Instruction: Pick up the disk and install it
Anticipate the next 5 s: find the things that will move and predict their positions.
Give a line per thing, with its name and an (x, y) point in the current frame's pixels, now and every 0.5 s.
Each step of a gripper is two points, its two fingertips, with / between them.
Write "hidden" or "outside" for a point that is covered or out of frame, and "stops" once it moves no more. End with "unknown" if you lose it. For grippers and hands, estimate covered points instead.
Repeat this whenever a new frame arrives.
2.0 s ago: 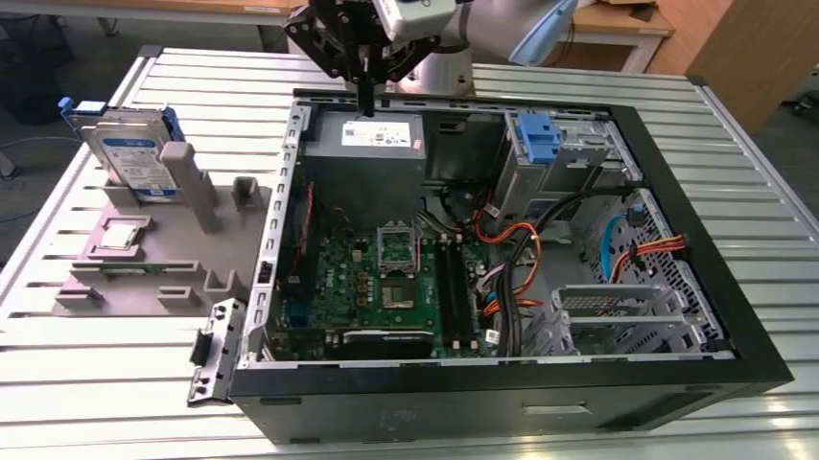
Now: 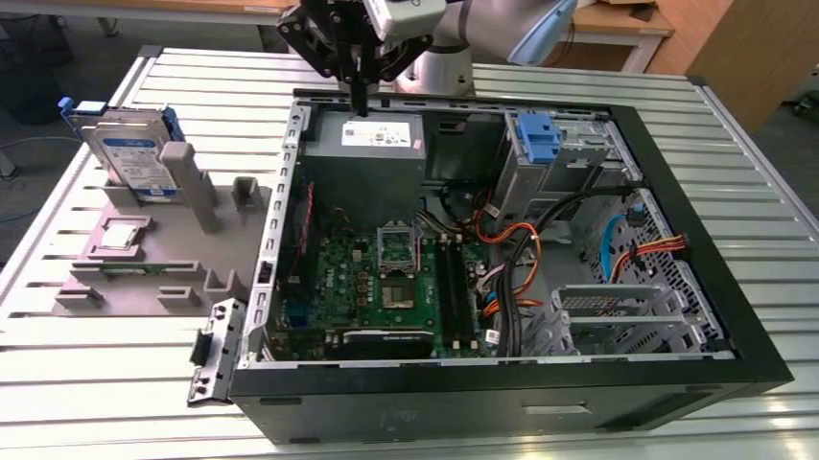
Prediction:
gripper: (362, 114)/(362, 114) (360, 114)/(360, 114) (359, 112)/(358, 112) (357, 111)/(357, 111) (352, 110)/(352, 110) (351, 110)/(351, 110) (349, 110)/(349, 110) (345, 110)/(345, 110) (340, 109)/(340, 109) (336, 109)/(336, 109) (332, 109)/(332, 109)

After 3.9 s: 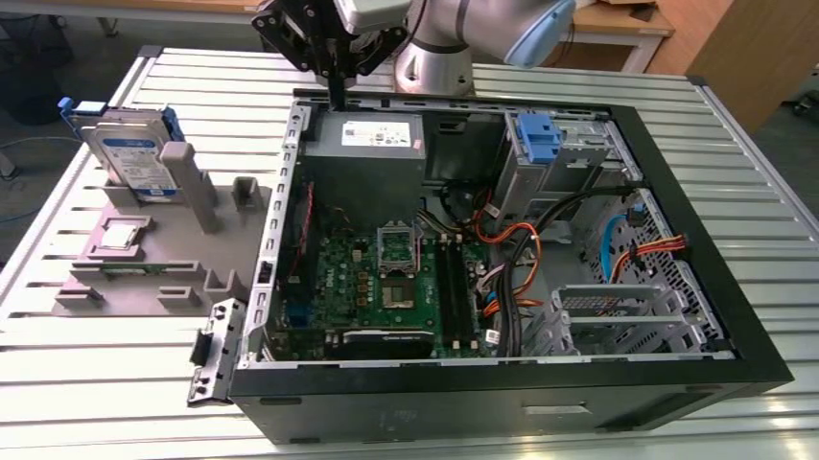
gripper: (341, 109)/(341, 109) (337, 109)/(337, 109) (333, 109)/(333, 109) (329, 109)/(329, 109) (326, 109)/(326, 109) (323, 109)/(322, 109) (319, 109)/(319, 109) (317, 109)/(316, 109) stops

